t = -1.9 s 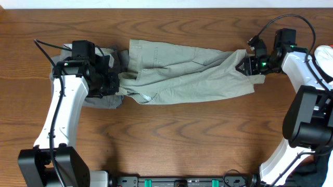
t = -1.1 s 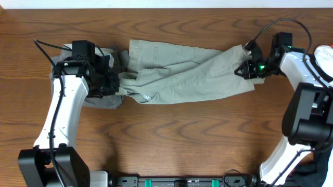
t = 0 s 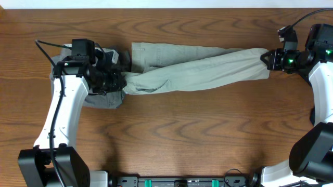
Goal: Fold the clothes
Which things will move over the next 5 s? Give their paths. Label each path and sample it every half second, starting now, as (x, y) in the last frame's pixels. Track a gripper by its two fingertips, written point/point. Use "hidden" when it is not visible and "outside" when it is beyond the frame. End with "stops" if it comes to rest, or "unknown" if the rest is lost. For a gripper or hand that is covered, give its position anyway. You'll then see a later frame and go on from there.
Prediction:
light khaki shorts: (189, 68) (188, 73) (187, 74) (187, 74) (187, 74) (187, 74) (187, 74) (187, 74) (187, 74) (189, 75) (193, 76)
robot's left gripper: (122, 83)/(126, 82) (122, 96)/(132, 94) (135, 123)/(144, 122) (134, 124)/(144, 124) (141, 126)/(149, 128) (145, 129)/(146, 129) (129, 116)/(132, 116) (129, 125)/(140, 124) (139, 123)/(147, 123) (141, 131)/(142, 131) (124, 100)/(124, 100)

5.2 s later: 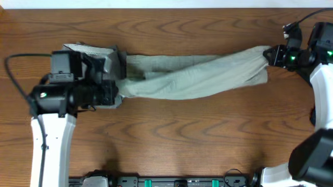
light khaki shorts: (195, 76) (237, 68) (238, 70) (239, 72) stops
robot's left gripper: (115, 87)/(116, 87) (87, 43)/(88, 43) (144, 76)/(151, 77) (173, 89)/(182, 89) (179, 89)/(188, 90) (178, 89)/(188, 91) (179, 91)/(189, 92) (185, 89)/(190, 90) (187, 83)/(192, 85) (186, 83)/(192, 84) (186, 87)/(192, 88)
robot's right gripper: (266, 52)/(266, 52) (297, 32)/(297, 32) (293, 40)/(293, 40) stops

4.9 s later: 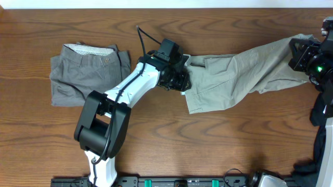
light khaki shorts: (241, 73) (241, 73) (230, 70) (212, 71) (198, 76) (198, 94) (196, 100) (203, 88) (208, 81) stops
robot's left gripper: (186, 85)/(192, 87) (191, 90)/(192, 90) (161, 65)/(162, 65) (115, 57)/(115, 57) (107, 49)/(108, 49) (85, 77)/(87, 78) (97, 42)/(98, 42) (147, 16)/(149, 16) (136, 31)/(151, 31) (130, 40)/(147, 42) (132, 41)/(149, 44)
robot's right gripper: (292, 41)/(292, 41) (292, 41)/(292, 41) (296, 49)/(296, 49) (300, 52)/(300, 52) (305, 49)/(305, 49) outside outside (306, 19)/(306, 19) (281, 24)/(293, 30) (293, 44)/(306, 53) (279, 57)/(287, 63)

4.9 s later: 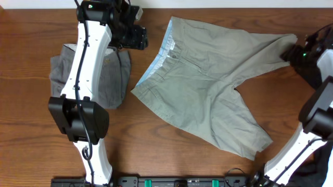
light khaki shorts: (208, 82) (210, 83) (213, 84) (216, 85) (216, 85) (217, 85) (223, 84) (230, 82) (233, 82) stops
robot's left gripper: (132, 41)/(148, 44) (132, 41)/(149, 44) (131, 43)/(150, 46) (130, 49)/(150, 52) (130, 49)/(150, 52) (130, 47)/(151, 50) (130, 47)/(151, 50) (130, 52)/(151, 55) (148, 86)/(166, 90) (149, 101)/(160, 103) (141, 113)/(141, 113)
robot's right gripper: (281, 56)/(292, 64) (279, 68)/(279, 68) (306, 68)/(313, 73) (280, 76)/(293, 82) (240, 103)/(252, 105) (239, 107)/(251, 109) (251, 105)/(251, 105) (269, 71)/(284, 75) (266, 86)/(282, 95) (263, 88)/(279, 97) (263, 89)/(279, 98)

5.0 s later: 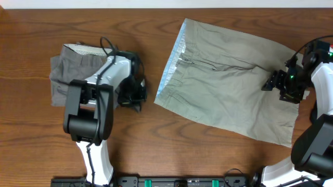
light khaki shorts: (233, 82) (230, 84) (218, 95) (206, 96) (204, 97) (202, 96) (204, 94) (204, 94) (204, 94) (207, 94) (214, 94)
robot's left gripper: (140, 112)/(140, 112) (153, 99)/(167, 100) (138, 115)/(139, 115) (128, 115)/(129, 115) (122, 115)/(124, 115) (116, 116)/(128, 114) (118, 107)/(135, 103) (132, 77)/(151, 76) (139, 69)/(157, 72) (140, 77)/(158, 81) (140, 81)/(158, 85)
robot's right gripper: (263, 89)/(279, 98) (260, 92)/(277, 101) (260, 92)/(277, 101) (263, 89)/(263, 89) (271, 84)/(271, 84) (267, 83)/(267, 83) (267, 58)/(267, 58) (261, 57)/(263, 59) (271, 92)/(274, 94) (261, 121)/(265, 125) (282, 118)/(286, 122)

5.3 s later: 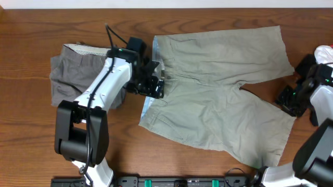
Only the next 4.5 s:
light khaki shorts: (219, 94) (217, 94) (212, 95) (211, 95) (209, 95) (209, 95) (209, 95) (209, 95) (208, 92) (208, 89)
robot's left gripper: (146, 92)/(164, 97) (147, 111)/(155, 113) (136, 109)/(137, 109) (133, 106)/(134, 106) (127, 113)/(140, 112) (126, 115)/(140, 113) (125, 118)/(141, 115) (138, 100)/(154, 97) (133, 76)/(155, 76) (122, 80)/(147, 79)
robot's right gripper: (274, 100)/(282, 107) (264, 108)/(273, 116) (257, 130)/(261, 135) (276, 118)/(282, 123) (263, 111)/(275, 120) (259, 116)/(259, 116) (264, 75)/(264, 75) (266, 69)/(266, 69) (255, 52)/(255, 52) (255, 34)/(256, 38)

